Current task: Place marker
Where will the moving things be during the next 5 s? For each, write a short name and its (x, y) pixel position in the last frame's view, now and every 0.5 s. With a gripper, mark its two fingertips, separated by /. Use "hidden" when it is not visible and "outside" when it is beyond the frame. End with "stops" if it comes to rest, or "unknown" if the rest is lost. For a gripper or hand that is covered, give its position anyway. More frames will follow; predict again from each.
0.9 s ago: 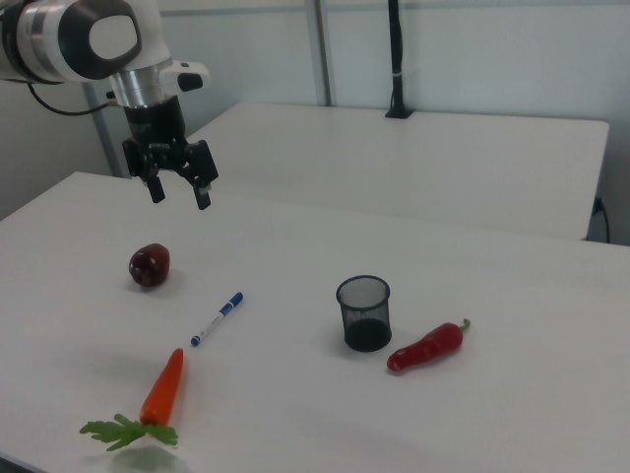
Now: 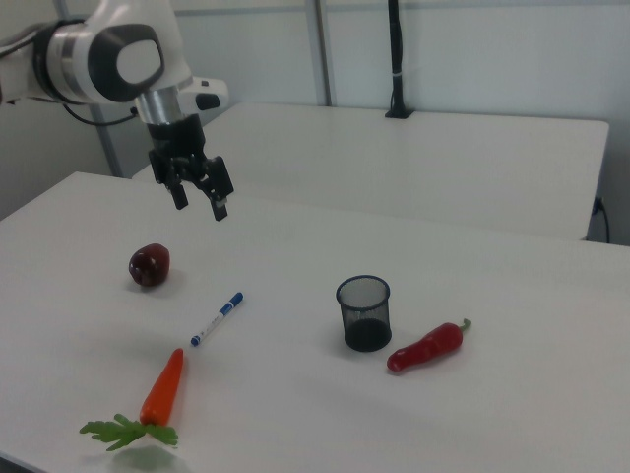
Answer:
blue and white marker: (218, 319) (218, 319) (218, 319) (217, 319) (216, 319) (215, 318) (213, 294) (210, 270) (221, 252) (266, 247) (314, 247)
gripper: (223, 220)/(187, 210) (249, 269)/(215, 258) (256, 297)/(223, 285) (246, 308)/(220, 299) (237, 309)/(228, 306) (236, 311)/(229, 309) (236, 304)/(230, 302) (229, 262)/(223, 260) (237, 243)/(231, 241) (279, 239)/(273, 236) (344, 217)/(337, 214)

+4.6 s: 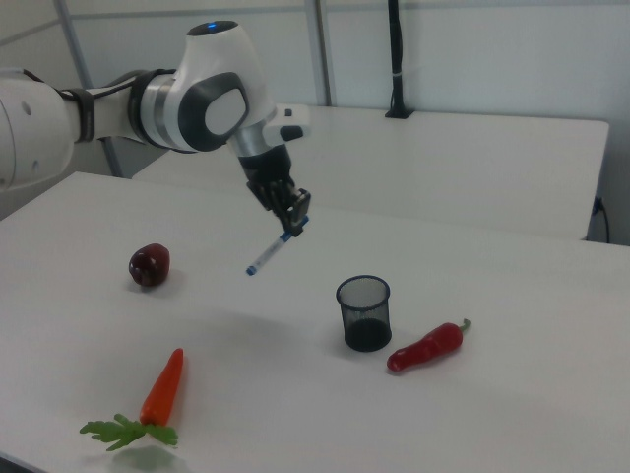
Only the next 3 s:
blue and white marker: (278, 245) (326, 247) (372, 249) (372, 263) (371, 282) (370, 302) (370, 304)
gripper: (296, 235)/(290, 233) (354, 215)/(348, 212) (390, 232)/(383, 229) (390, 246)/(383, 243) (397, 252)/(383, 245) (389, 241)/(354, 225) (292, 215)/(256, 207)

